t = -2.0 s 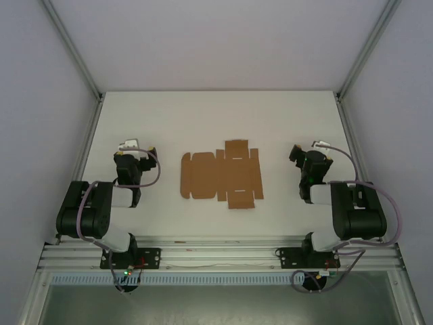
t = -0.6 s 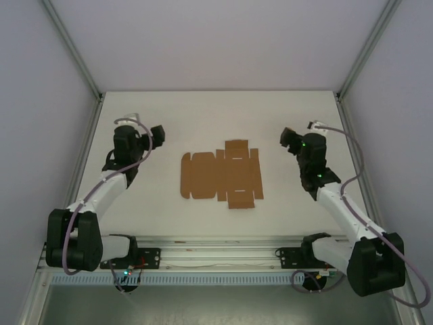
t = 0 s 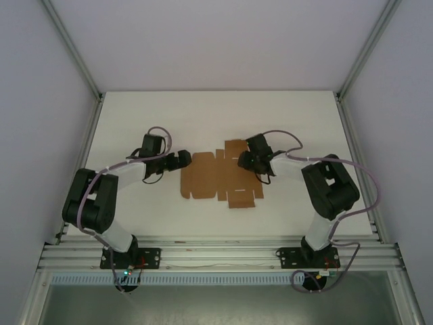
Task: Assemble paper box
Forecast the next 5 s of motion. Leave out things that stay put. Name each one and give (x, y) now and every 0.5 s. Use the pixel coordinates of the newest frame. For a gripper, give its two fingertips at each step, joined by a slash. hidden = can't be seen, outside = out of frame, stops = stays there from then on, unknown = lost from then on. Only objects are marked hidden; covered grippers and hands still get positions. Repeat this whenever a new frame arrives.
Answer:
brown cardboard box: (223, 175) (225, 173) (226, 172) (227, 171) (229, 159) (228, 148) (231, 142) (231, 143) (231, 155) (231, 166) (231, 171)
left gripper: (188, 156)/(188, 162) (189, 157)/(189, 162) (191, 157)/(191, 162) (192, 157)/(192, 161) (197, 147)/(197, 151) (198, 141)/(198, 144) (192, 139)/(191, 143) (190, 138)/(189, 142) (190, 140)/(189, 145) (189, 142)/(189, 148) (194, 144)/(193, 150)
right gripper: (241, 163)/(243, 158) (241, 163)/(243, 158) (242, 163)/(244, 158) (242, 162)/(244, 158) (256, 163)/(258, 157) (263, 161)/(264, 155) (262, 154)/(263, 149) (261, 152)/(263, 148) (255, 155)/(258, 152) (250, 159)/(253, 156) (246, 161)/(250, 158)

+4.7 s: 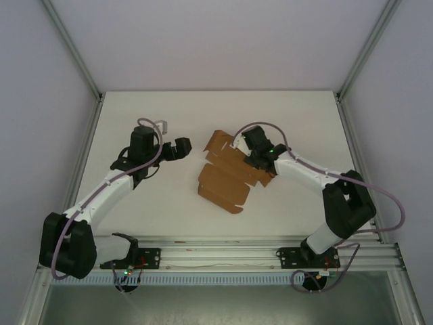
brown cardboard box: (231, 171) (231, 172) (230, 173) (229, 174) (224, 172) (222, 170) (223, 171) (223, 172) (227, 175) (231, 176) (233, 176)
left gripper: (189, 143)/(189, 149) (197, 145)/(196, 151) (205, 147)/(204, 153) (212, 148)/(211, 154) (203, 149)/(203, 155) (192, 153)/(191, 158) (197, 158)/(196, 163) (206, 162)/(205, 167) (207, 162)/(205, 168) (199, 155)/(199, 161) (201, 154)/(200, 159)
right gripper: (248, 160)/(251, 158) (245, 162)/(250, 159) (243, 163)/(248, 160) (242, 165)/(247, 161) (240, 167)/(244, 163) (238, 169)/(242, 165) (238, 170)/(242, 166) (238, 170)/(242, 166) (240, 170)/(244, 166) (239, 166)/(244, 162) (237, 163)/(242, 159)

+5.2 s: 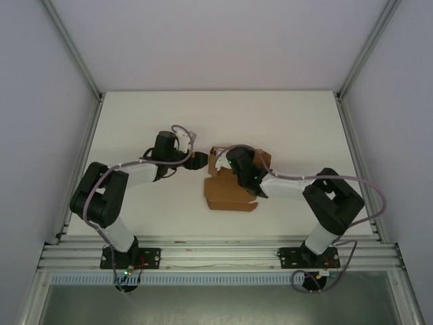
brown cardboard box: (235, 177) (238, 178) (237, 177) (235, 176) (235, 177) (234, 177) (232, 177) (233, 179) (232, 178) (225, 177) (225, 176)
left gripper: (207, 158)/(206, 162) (209, 167)/(208, 171) (215, 167)/(213, 171) (217, 168)/(215, 173) (217, 168)/(215, 172) (215, 164)/(213, 169) (215, 163)/(213, 167) (218, 164)/(216, 168) (219, 164)/(217, 168) (221, 161)/(219, 165) (219, 160)/(217, 164)
right gripper: (237, 163)/(242, 160) (239, 164)/(245, 161) (239, 163)/(244, 160) (237, 165)/(243, 162) (236, 166)/(241, 163) (235, 168)/(241, 164) (236, 166)/(240, 162) (237, 142)/(240, 137) (231, 153)/(234, 149) (229, 157)/(232, 153) (231, 157)/(234, 153)

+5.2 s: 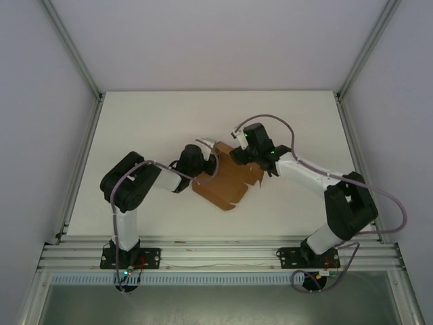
brown cardboard box: (227, 175) (224, 178) (225, 180) (227, 182) (228, 184) (226, 186) (224, 188) (219, 182) (214, 173) (213, 172) (212, 170)
left gripper: (217, 160)/(216, 165) (214, 161)/(212, 165) (215, 163)/(213, 167) (216, 164)/(214, 168) (218, 167)/(216, 171) (217, 168)/(215, 172) (217, 169)/(215, 173) (210, 162)/(207, 164) (200, 152)/(197, 151) (199, 152)/(195, 151) (197, 152)/(193, 152)
right gripper: (232, 156)/(235, 152) (243, 167)/(244, 162) (238, 166)/(239, 161) (227, 155)/(230, 151) (225, 150)/(228, 147) (226, 154)/(228, 150) (226, 157)/(229, 153) (240, 159)/(242, 154) (255, 159)/(256, 153) (250, 160)/(251, 155) (246, 161)/(246, 156)

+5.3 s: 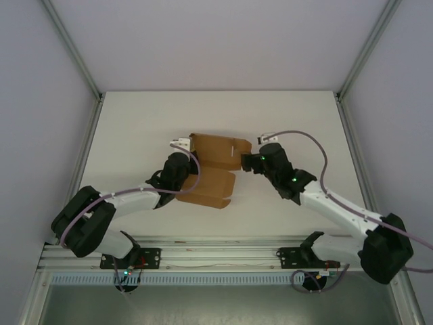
brown cardboard box: (212, 169) (213, 169) (214, 169) (213, 169) (213, 169) (210, 170) (210, 170) (214, 169) (219, 167) stops
left gripper: (196, 152)/(192, 152) (196, 151)/(193, 151) (197, 151)/(194, 151) (197, 150)/(194, 150) (198, 150)/(194, 150) (200, 149)/(196, 149) (197, 152)/(194, 152) (200, 154)/(196, 154) (203, 155)/(200, 155) stops
right gripper: (242, 162)/(242, 156) (242, 171)/(243, 166) (235, 164)/(235, 159) (236, 160)/(236, 155) (262, 162)/(262, 156) (240, 162)/(240, 158) (236, 162)/(236, 157) (233, 160)/(235, 156) (231, 157)/(234, 155) stops

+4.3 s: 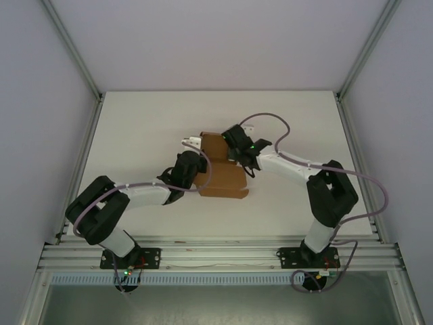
brown cardboard box: (221, 167) (221, 167) (222, 168) (223, 168) (226, 172) stops
left gripper: (204, 156)/(201, 156) (205, 156)/(202, 156) (206, 157)/(202, 157) (207, 157)/(203, 157) (210, 159)/(206, 159) (210, 159)/(207, 159) stops
right gripper: (230, 156)/(233, 154) (230, 157)/(234, 155) (230, 157)/(234, 155) (231, 158)/(235, 156) (235, 159)/(239, 158) (236, 161)/(241, 160) (235, 161)/(240, 160) (235, 160)/(239, 159) (235, 160)/(239, 160) (236, 161)/(240, 160) (234, 161)/(253, 157)

